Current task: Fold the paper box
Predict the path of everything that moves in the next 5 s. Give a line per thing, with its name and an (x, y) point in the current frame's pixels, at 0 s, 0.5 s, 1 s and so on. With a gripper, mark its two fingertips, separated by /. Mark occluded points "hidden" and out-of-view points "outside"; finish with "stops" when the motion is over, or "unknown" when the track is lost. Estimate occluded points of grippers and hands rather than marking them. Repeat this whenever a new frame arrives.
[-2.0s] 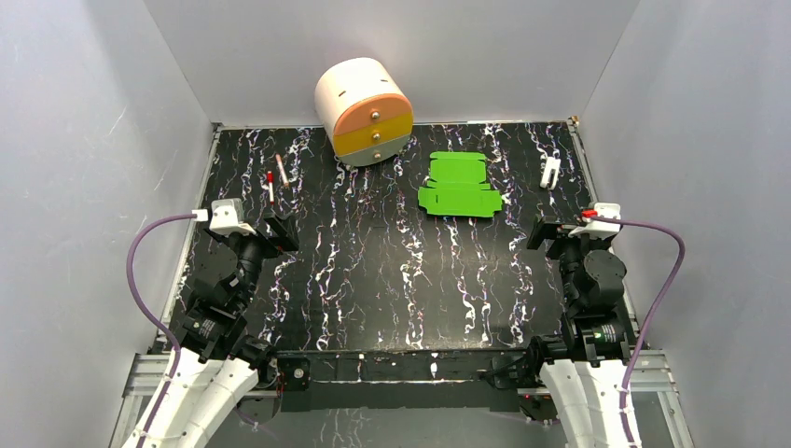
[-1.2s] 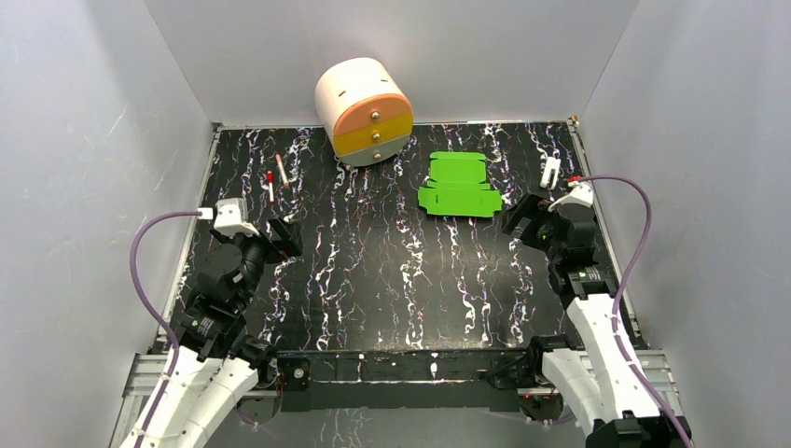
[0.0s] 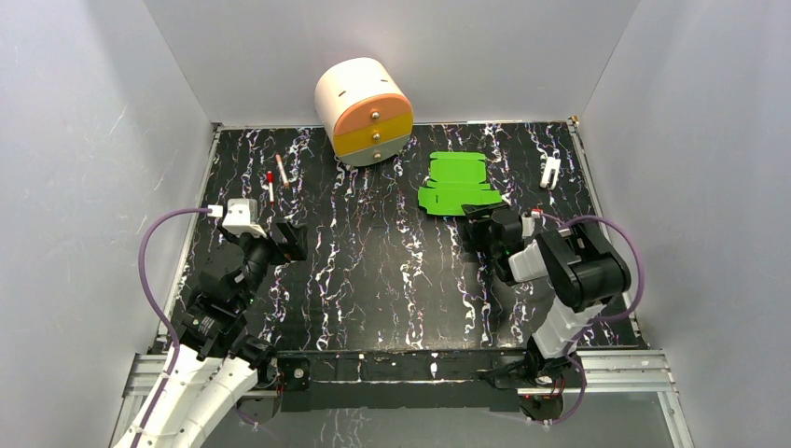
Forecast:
green paper box: (460, 186) (460, 186) (433, 207) (396, 239) (378, 253) (376, 256) (376, 256) (375, 255) (389, 248) (390, 255) (389, 260)
robot's left gripper: (269, 223)/(308, 223) (271, 223)/(309, 224) (272, 223)/(311, 225) (296, 231)/(332, 236) (315, 245)/(348, 248) (309, 253)/(344, 251) (309, 253)/(343, 250) (309, 251)/(343, 248) (313, 241)/(348, 241) (322, 233)/(356, 236) (322, 235)/(351, 232)
robot's right gripper: (466, 205)/(469, 222) (469, 212)/(469, 213) (460, 221)/(460, 221) (432, 242)/(432, 242) (407, 234)/(416, 235) (416, 272)/(429, 276) (406, 279)/(419, 288) (407, 281)/(408, 281) (434, 257)/(434, 257) (432, 249)/(432, 249) (430, 236)/(440, 235)

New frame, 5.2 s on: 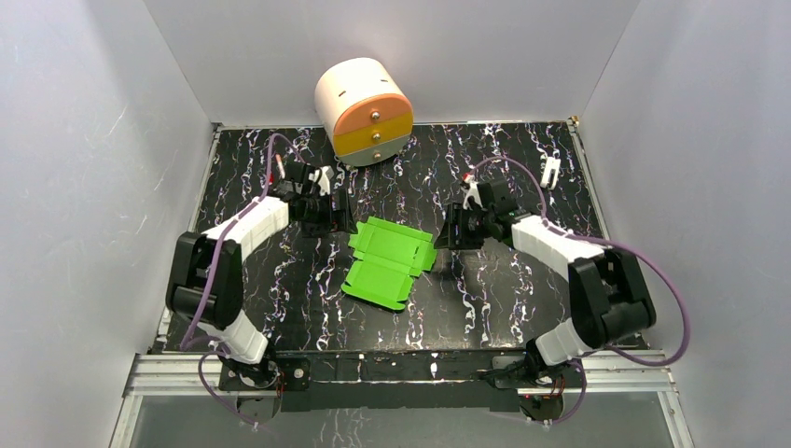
green paper box: (388, 262) (388, 262) (392, 265) (402, 272) (404, 277) (402, 277) (399, 276) (397, 282) (397, 281) stops
robot's left gripper: (329, 236)/(357, 231) (335, 240)/(361, 235) (335, 243)/(361, 238) (345, 247)/(364, 242) (359, 259)/(367, 256) (365, 262)/(366, 261) (362, 257)/(363, 258) (361, 261)/(362, 261) (361, 259)/(362, 260) (356, 251)/(361, 252) (356, 217)/(368, 218)
robot's right gripper: (434, 245)/(449, 246) (426, 249)/(438, 254) (431, 255)/(431, 255) (442, 253)/(442, 253) (441, 253)/(441, 253) (441, 251)/(442, 251) (430, 238)/(443, 232) (410, 238)/(419, 227) (402, 247)/(406, 239) (404, 245)/(404, 245) (406, 237)/(406, 237)

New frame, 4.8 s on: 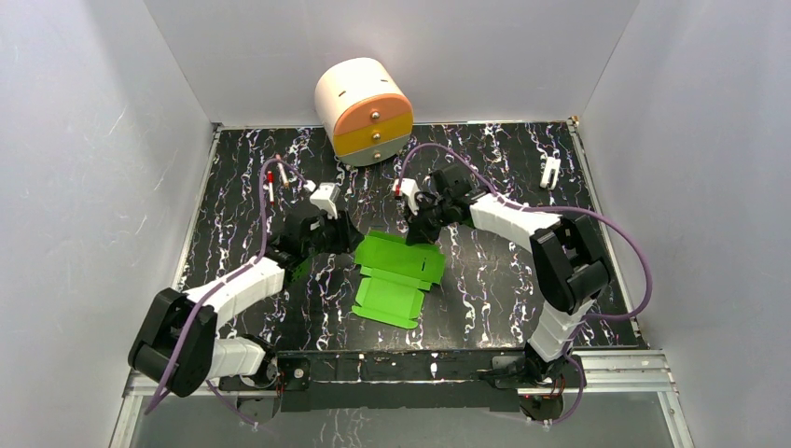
robot's left gripper: (352, 234)/(363, 236) (364, 213)/(374, 213) (370, 223)/(378, 222) (371, 223)/(375, 222) (378, 225)/(381, 224) (373, 229)/(377, 228) (357, 235)/(365, 234) (346, 265)/(356, 261) (355, 264)/(364, 260) (364, 263)/(369, 261) (374, 257)/(377, 256)

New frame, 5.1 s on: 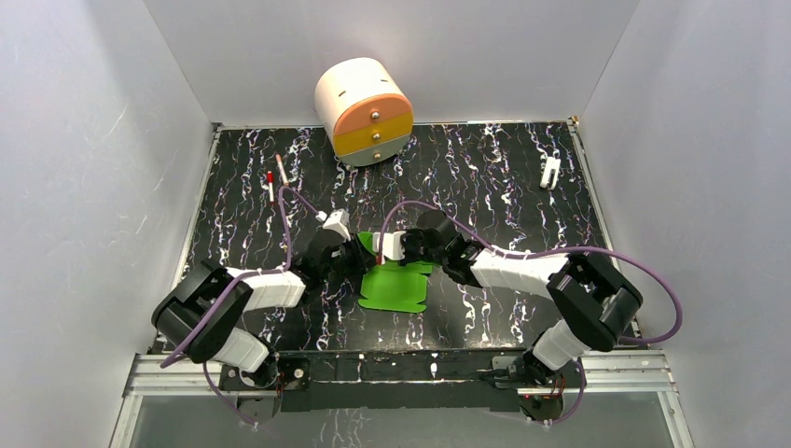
robot's left gripper: (374, 259)/(378, 258) (354, 240)/(365, 239) (346, 231)/(358, 231) (359, 232)/(364, 233) (359, 230)/(361, 231) (355, 230)/(357, 230) (361, 231)/(363, 230) (366, 238)/(369, 238) (364, 240)/(368, 240) (345, 228)/(358, 230) (325, 227)/(339, 228)

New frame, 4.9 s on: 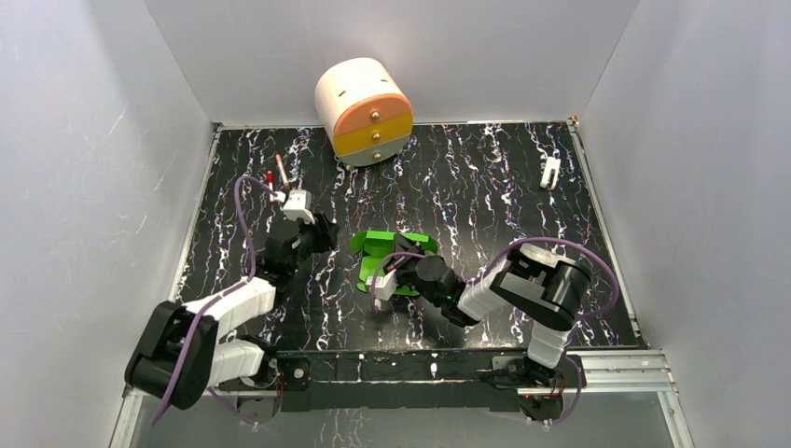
robot's left gripper: (324, 224)/(337, 224) (340, 236)/(352, 238) (353, 236)/(362, 240) (357, 239)/(365, 242) (361, 240)/(368, 244) (362, 240)/(369, 244) (364, 243)/(372, 249) (366, 243)/(373, 248) (368, 238)/(373, 240) (366, 233)/(369, 234) (362, 230)/(366, 230)

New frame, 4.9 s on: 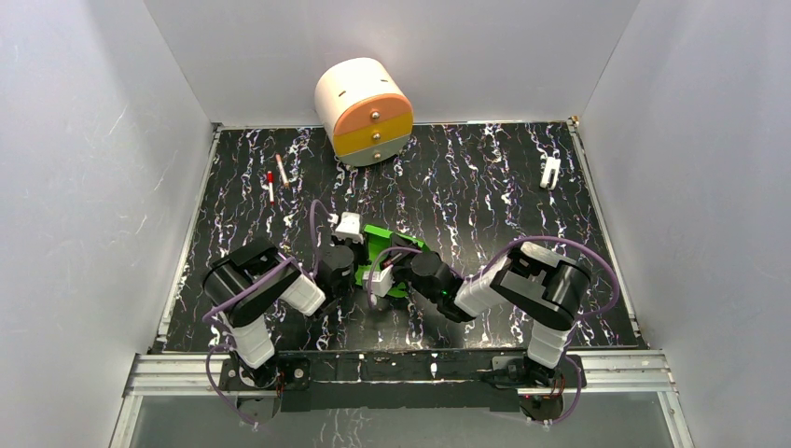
green paper box: (391, 262) (388, 261) (388, 261) (382, 265) (377, 268) (376, 270) (383, 271) (389, 273) stops
robot's left gripper: (363, 230)/(366, 231) (360, 228)/(363, 228) (360, 228)/(363, 228) (354, 234)/(359, 234) (342, 236)/(357, 235) (328, 236)/(349, 233) (335, 253)/(351, 246) (350, 266)/(364, 257) (362, 268)/(374, 259) (377, 262)/(387, 253) (389, 256)/(396, 249)
robot's right gripper: (390, 237)/(390, 237) (387, 237)/(387, 237) (387, 237)/(387, 237) (384, 240)/(384, 240) (383, 241)/(383, 241) (385, 246)/(384, 240) (385, 250)/(386, 234) (389, 266)/(395, 245) (400, 259)/(417, 236) (426, 254)/(447, 242) (425, 255)/(445, 245)

